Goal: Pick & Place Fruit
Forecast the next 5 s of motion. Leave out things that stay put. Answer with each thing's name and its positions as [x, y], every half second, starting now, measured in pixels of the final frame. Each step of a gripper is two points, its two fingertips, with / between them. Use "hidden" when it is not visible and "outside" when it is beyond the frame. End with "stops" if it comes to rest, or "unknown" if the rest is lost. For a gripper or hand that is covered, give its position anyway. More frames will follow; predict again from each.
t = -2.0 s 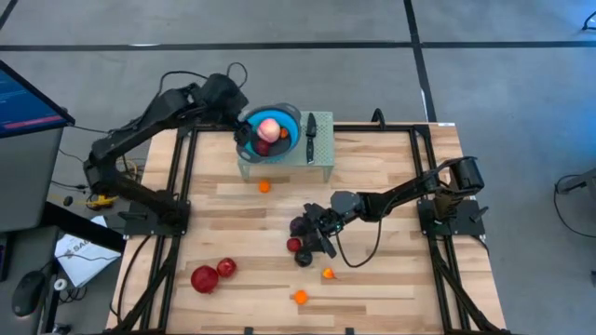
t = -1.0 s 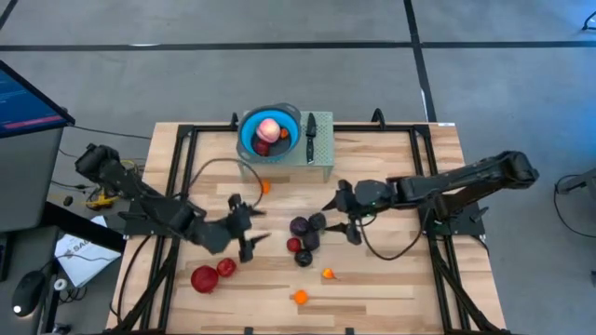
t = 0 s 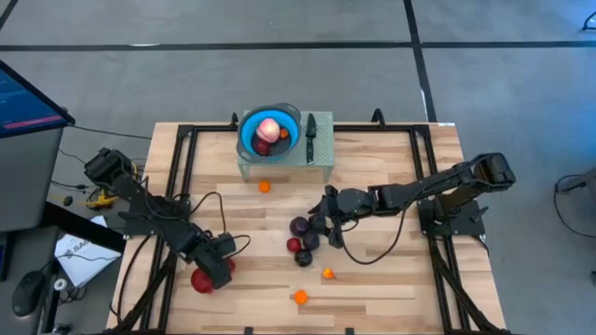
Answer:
red-yellow apple: [225, 267] [249, 252] [273, 237] [288, 227] [291, 226] [295, 225] [295, 223] [295, 222] stops
robot's left gripper: [220, 258]/[227, 273] [227, 263]/[233, 275] [266, 246]/[271, 256] [293, 216]/[294, 228] [296, 222]/[292, 236] [297, 217]/[294, 230] [297, 216]/[294, 229] [297, 216]/[294, 229] [297, 215]/[294, 228] [297, 214]/[294, 229] [283, 205]/[283, 225]
robot's right gripper: [308, 231]/[308, 214] [306, 231]/[305, 213] [312, 236]/[309, 217] [313, 237]/[311, 216] [307, 228]/[309, 207] [301, 232]/[301, 212] [297, 232]/[300, 209] [296, 231]/[298, 211] [295, 231]/[297, 209] [296, 234]/[297, 214] [303, 238]/[305, 217]

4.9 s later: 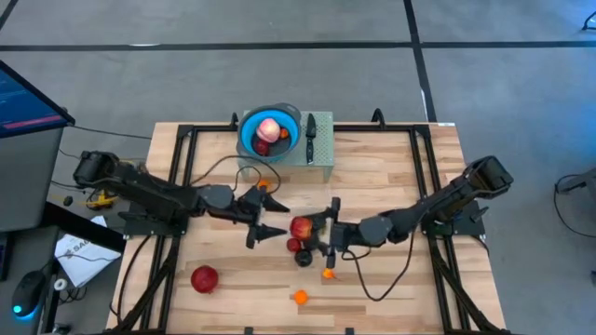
red-yellow apple: [301, 228] [293, 188] [285, 147] [287, 127] [286, 127] [287, 127] [284, 133] [278, 143] stops
robot's left gripper: [290, 210]/[288, 230] [257, 197]/[263, 216] [260, 205]/[267, 222] [261, 205]/[269, 222] [262, 205]/[270, 222] [262, 205]/[270, 222] [262, 205]/[270, 222] [262, 207]/[269, 223] [260, 226]/[263, 246] [205, 260]/[211, 274] [197, 276]/[211, 288]
robot's right gripper: [300, 239]/[302, 218] [301, 215]/[303, 195] [280, 147]/[283, 129] [283, 132]/[288, 117] [282, 133]/[286, 118] [284, 135]/[288, 120] [281, 135]/[287, 115] [276, 131]/[281, 113] [273, 182]/[274, 164] [276, 206]/[276, 190] [276, 207]/[276, 193]

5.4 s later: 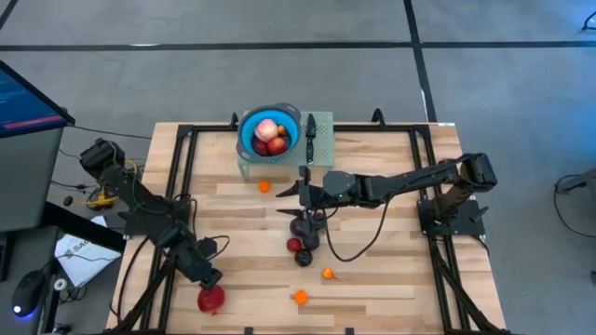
large red pomegranate: [210, 299] [210, 300] [214, 297] [226, 287] [251, 261] [261, 250] [261, 250] [262, 250] [264, 250] [265, 248] [263, 245]
robot's left gripper: [194, 277]/[211, 288] [187, 292]/[202, 303] [193, 310]/[209, 314] [222, 295]/[235, 297] [248, 263]/[258, 272] [238, 270]/[246, 282] [235, 237]/[246, 248] [244, 234]/[253, 246] [244, 241]/[252, 253] stops
robot's right gripper: [276, 210]/[276, 197] [276, 208]/[276, 196] [276, 211]/[276, 199] [276, 212]/[276, 200] [282, 216]/[281, 205] [277, 254]/[273, 238] [273, 267]/[265, 242] [269, 272]/[263, 248] [267, 266]/[266, 243] [267, 262]/[267, 238] [265, 256]/[266, 232]

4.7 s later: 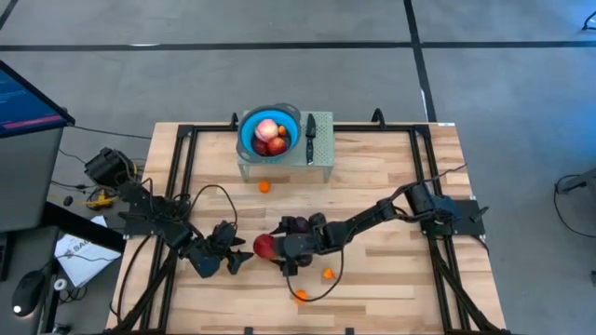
large red pomegranate: [265, 247] [262, 244] [270, 207] [277, 170] [284, 137] [286, 123] stops
robot's left gripper: [245, 243]/[253, 255] [246, 243]/[254, 255] [248, 255]/[254, 267] [251, 243]/[257, 256] [253, 235]/[260, 248] [253, 233]/[260, 246] [253, 232]/[260, 245] [254, 230]/[261, 244] [260, 227]/[267, 244] [277, 217]/[283, 233] [279, 216]/[284, 233]
robot's right gripper: [269, 259]/[269, 234] [263, 255]/[265, 232] [270, 256]/[271, 234] [278, 223]/[280, 198] [283, 138]/[292, 121] [283, 129]/[293, 113] [281, 129]/[292, 113] [282, 135]/[291, 114] [306, 199]/[309, 178] [326, 242]/[326, 222] [316, 235]/[321, 217]

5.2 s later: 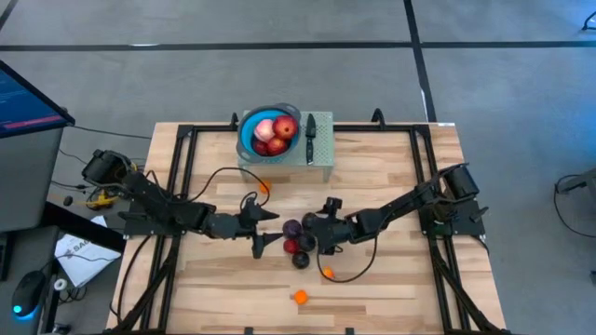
green-capped mangosteen: [310, 221] [300, 219] [291, 218] [287, 219] [287, 218] [285, 216] [282, 216] [282, 216] [282, 216] [288, 216] [298, 216]
robot's left gripper: [280, 216]/[285, 233] [281, 209]/[288, 225] [289, 209]/[295, 222] [292, 214]/[296, 227] [293, 216]/[295, 228] [291, 211]/[289, 225] [290, 208]/[286, 224] [290, 208]/[286, 224] [290, 208]/[287, 224] [290, 210]/[286, 225] [289, 206]/[286, 230]
robot's right gripper: [312, 231]/[315, 213] [302, 224]/[303, 210] [290, 226]/[291, 211] [287, 227]/[288, 213] [293, 228]/[293, 207] [300, 230]/[304, 207] [279, 220]/[286, 196] [278, 227]/[284, 204] [278, 231]/[283, 206] [275, 232]/[277, 215] [301, 239]/[299, 223]

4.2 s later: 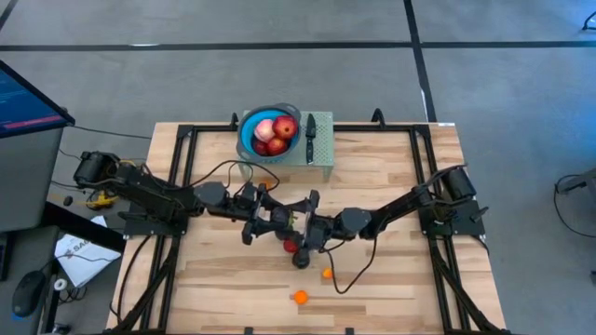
green-capped mangosteen: [281, 217] [292, 216] [303, 215] [310, 217] [305, 222] stops
robot's left gripper: [290, 209]/[287, 224] [290, 206]/[287, 225] [286, 210]/[285, 233] [280, 210]/[282, 233] [280, 209]/[283, 231] [280, 210]/[282, 232] [280, 215]/[283, 236] [302, 212]/[306, 230] [302, 210]/[306, 227] [304, 211]/[307, 228] [304, 214]/[308, 229]
robot's right gripper: [275, 230]/[279, 209] [280, 236]/[281, 219] [303, 236]/[300, 220] [309, 223]/[311, 210] [300, 231]/[302, 218] [296, 232]/[298, 214] [305, 230]/[306, 210] [319, 226]/[324, 208] stops

